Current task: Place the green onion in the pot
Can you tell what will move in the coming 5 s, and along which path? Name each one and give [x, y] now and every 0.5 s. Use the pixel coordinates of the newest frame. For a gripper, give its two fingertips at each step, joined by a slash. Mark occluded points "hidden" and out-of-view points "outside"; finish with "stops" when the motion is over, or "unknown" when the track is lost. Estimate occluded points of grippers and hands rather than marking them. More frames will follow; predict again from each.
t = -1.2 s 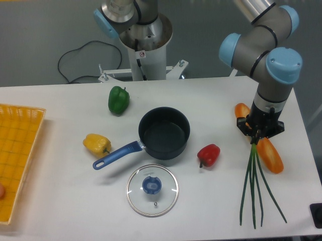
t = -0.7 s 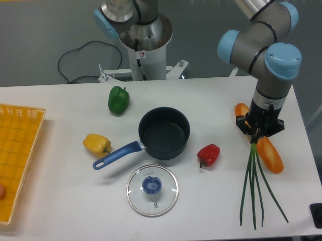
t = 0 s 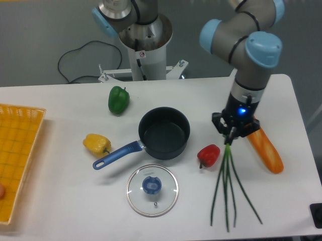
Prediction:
green onion: [229, 180] [189, 166] [167, 157] [161, 152] [160, 139] [160, 132] [153, 146] [147, 157] [146, 162] [139, 174] [136, 180]
gripper: [232, 143]/[227, 143] [195, 135]/[190, 133] [173, 126]/[169, 124] [169, 124]/[165, 122] [178, 104]/[173, 103] [176, 98]/[172, 97] [170, 120]/[166, 118] [167, 132]/[164, 130] [168, 134]/[163, 130] [169, 134]/[159, 127] [170, 130]/[162, 125]

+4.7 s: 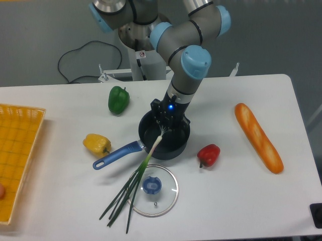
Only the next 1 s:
gripper: [168, 132]/[160, 127] [179, 130]/[167, 123] [202, 126]/[180, 114]

